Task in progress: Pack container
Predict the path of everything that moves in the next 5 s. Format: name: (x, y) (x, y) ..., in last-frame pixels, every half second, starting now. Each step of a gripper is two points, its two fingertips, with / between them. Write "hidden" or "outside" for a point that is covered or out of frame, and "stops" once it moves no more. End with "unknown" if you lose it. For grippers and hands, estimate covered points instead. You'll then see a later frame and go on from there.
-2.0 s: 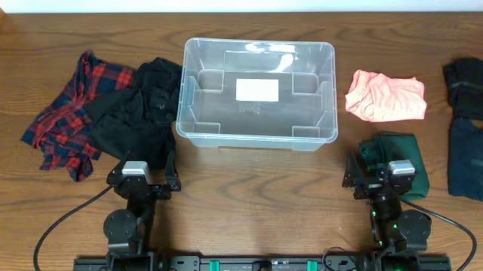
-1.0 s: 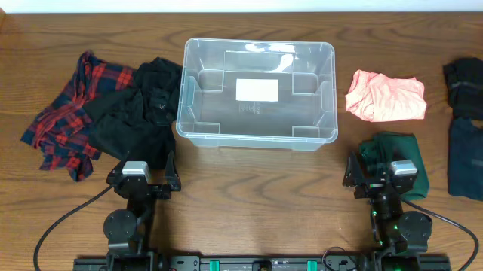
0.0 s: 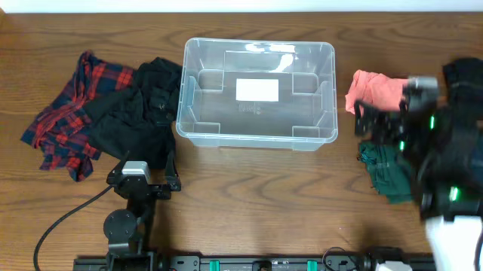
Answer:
pink garment: (385, 97) (385, 97) (385, 97) (385, 97) (383, 96) (380, 95) (376, 93) (376, 82) (382, 58) (294, 41) (237, 64)
robot's right gripper: (356, 100)/(397, 101) (370, 75)/(407, 82) (407, 97)/(432, 119) (403, 110)/(420, 137) (397, 100)/(411, 125) (395, 108)/(400, 116) (394, 106)/(394, 106) (400, 71)/(400, 71) (396, 40)/(396, 40) (307, 24)/(307, 24) (244, 51)/(244, 51)

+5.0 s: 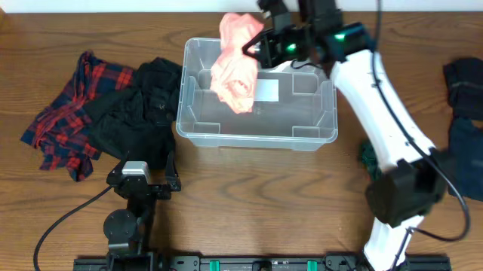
pink garment: (237, 64) (219, 81) (224, 91) stops
folded green garment: (395, 166) (395, 166) (395, 166) (395, 166) (395, 166) (395, 166) (395, 166) (395, 166) (395, 166) (397, 161) (396, 156)
robot's right gripper: (244, 51)/(244, 51) (223, 67)/(223, 67) (220, 70)/(234, 66) (228, 77)/(243, 73) (325, 44)/(348, 48) (400, 91)/(421, 103) (427, 137)/(450, 154) (416, 175)/(429, 196) (402, 184)/(413, 204) (407, 179)/(414, 191) (410, 176)/(410, 176)

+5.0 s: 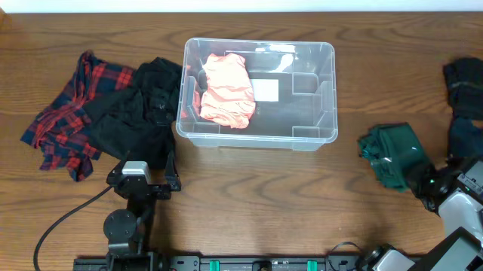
folded green garment: (396, 156) (392, 148) (399, 120) (369, 65) (303, 64) (271, 68) (272, 77) (282, 87) stops
robot's right gripper: (410, 176)/(410, 176) (415, 154)/(415, 154) (416, 112)/(416, 112) (377, 60)/(377, 60) (304, 54)/(304, 54) (288, 66)/(288, 66) (287, 76)/(287, 76) (282, 80)/(301, 75) (291, 68)/(309, 63) (293, 59)/(299, 57) (279, 82)/(281, 81)

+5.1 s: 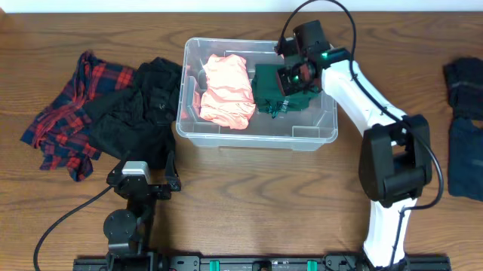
folded black garment with tape: (468, 88) (468, 88) hidden (468, 88) (468, 88) (468, 88) (467, 86) (466, 80) (465, 52) (429, 40) (331, 63)
robot's right gripper: (279, 84)/(281, 83) (277, 86)/(287, 83) (375, 38)/(405, 40) (460, 57)/outside outside outside outside outside outside (466, 34)/(467, 35) (363, 40)/(364, 40)

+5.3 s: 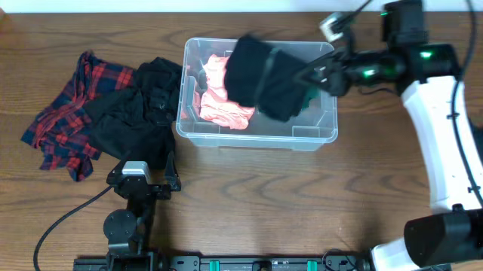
folded black garment with tape: (266, 78) (240, 89) (226, 91) (221, 106) (226, 112) stops
robot's right gripper: (294, 76)/(295, 75) (254, 91)/(255, 90) (250, 85)/(250, 84) (241, 100)/(241, 100) (241, 108)/(253, 94) (253, 89)/(253, 89) (231, 107)/(231, 107) (226, 115)/(226, 115) (219, 107)/(241, 91) (305, 75)/(340, 72) (424, 85)/(465, 108)

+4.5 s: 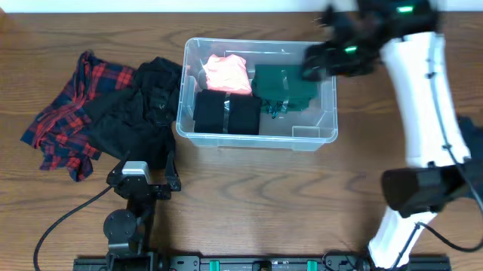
folded navy garment: (469, 160) (469, 160) (469, 160) (469, 160) (469, 160) (469, 160) (471, 158) (468, 149) (442, 113) (415, 77) (362, 57)
robot's right gripper: (305, 75)/(340, 72) (424, 85)/(465, 108) (480, 153)/outside (481, 175)/outside (475, 179)/outside (473, 182)/(481, 203) (476, 179)/outside outside (458, 158)/(458, 159) (459, 86)/(460, 87) (380, 65)/(380, 65)

